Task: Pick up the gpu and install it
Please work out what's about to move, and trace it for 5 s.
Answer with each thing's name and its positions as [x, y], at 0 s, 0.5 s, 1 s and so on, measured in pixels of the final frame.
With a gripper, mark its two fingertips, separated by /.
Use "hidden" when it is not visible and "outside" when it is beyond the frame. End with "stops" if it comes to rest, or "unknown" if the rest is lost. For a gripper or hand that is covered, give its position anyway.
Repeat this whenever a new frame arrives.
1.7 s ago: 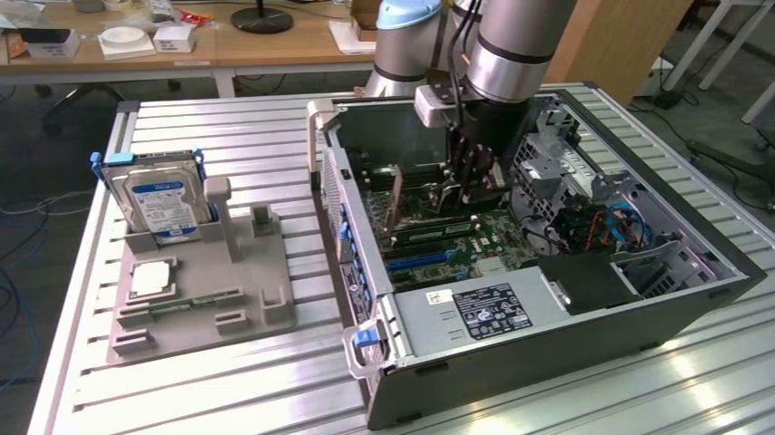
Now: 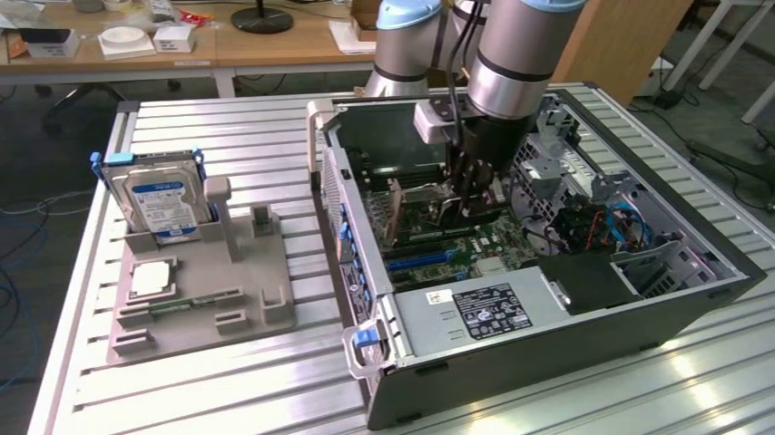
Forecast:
graphics card with metal bracket: [444, 219] [439, 222] [437, 224] [437, 225] [437, 227] [436, 228] [433, 229] [431, 231] [428, 233] stops
gripper: [456, 211]/[461, 220] [450, 215]/[455, 224] [449, 216]/[453, 226] [449, 216]/[453, 226] [450, 219]/[454, 228] [448, 220]/[452, 230] [444, 222]/[449, 231] [444, 225]/[449, 234] [443, 227]/[447, 237] stops

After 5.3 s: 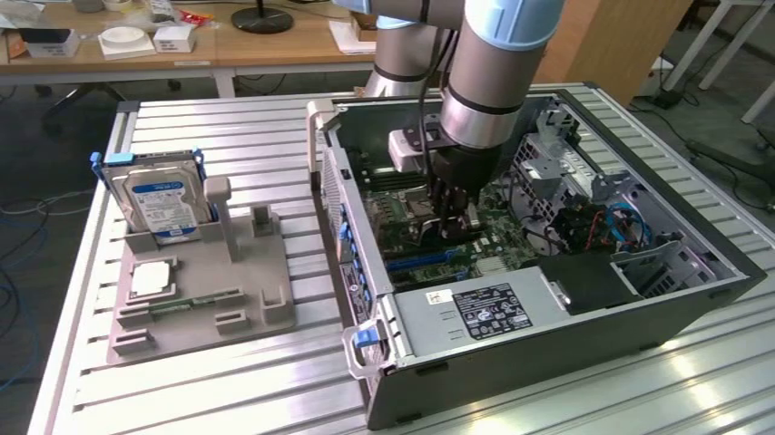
gripper: [437, 231]/[441, 240] [436, 232]/[440, 242] [435, 234]/[439, 244] [435, 236]/[439, 246] [435, 238]/[439, 248] [435, 239]/[439, 249] [435, 239]/[439, 249] [431, 240]/[435, 250] stops

